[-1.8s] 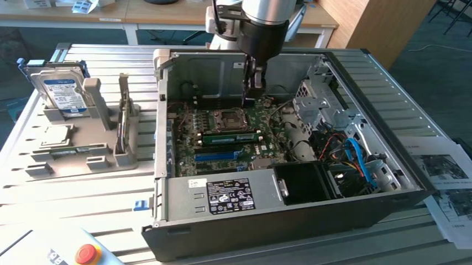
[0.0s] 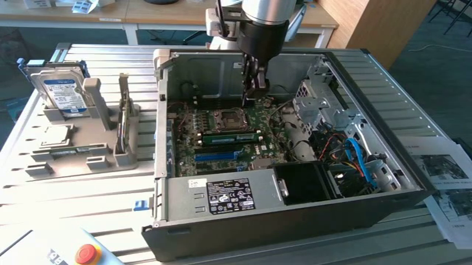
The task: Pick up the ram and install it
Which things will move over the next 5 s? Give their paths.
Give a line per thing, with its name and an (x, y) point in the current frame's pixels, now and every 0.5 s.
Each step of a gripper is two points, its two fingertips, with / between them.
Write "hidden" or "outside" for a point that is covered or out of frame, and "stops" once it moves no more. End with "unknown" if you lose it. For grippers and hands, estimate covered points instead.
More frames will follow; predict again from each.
gripper: (247, 99)/(248, 104) (246, 100)/(248, 104) (246, 100)/(248, 104) (246, 100)/(248, 104) (247, 102)/(247, 102) (247, 102)/(247, 102) (247, 102)/(247, 102) (247, 102)/(247, 102) (250, 102)/(250, 102) (259, 102)/(259, 102) (267, 101)/(267, 102)

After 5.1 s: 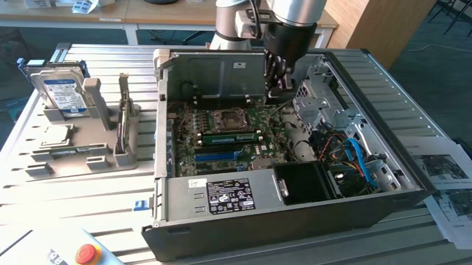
gripper: (269, 101)/(269, 101) (269, 102)/(269, 102) (268, 104)/(269, 104) (268, 107)/(268, 108) (267, 110)/(267, 111) (266, 113)/(266, 114) (265, 116)/(265, 116) (264, 119)/(265, 119) (264, 121)/(264, 121) stops

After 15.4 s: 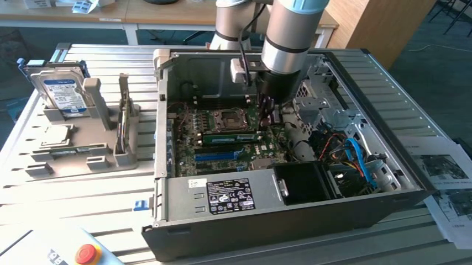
gripper: (261, 128)/(261, 128) (261, 128)/(261, 128) (260, 129)/(260, 129) (256, 129)/(256, 129) (253, 129)/(253, 129) (249, 129)/(249, 129) (245, 129)/(245, 130) (241, 130)/(241, 130) (236, 130)/(236, 130) (231, 131)/(231, 131) (227, 131)/(227, 131)

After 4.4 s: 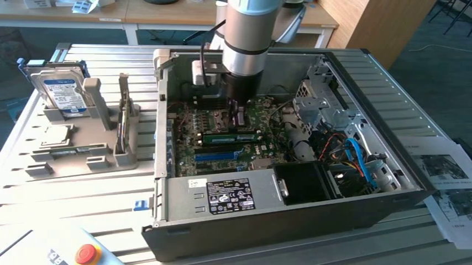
gripper: (232, 130)/(232, 131) (228, 131)/(228, 131) (223, 131)/(223, 131) (220, 131)/(220, 131) (217, 131)/(217, 131) (215, 131)/(215, 131) (212, 131)/(212, 131) stops

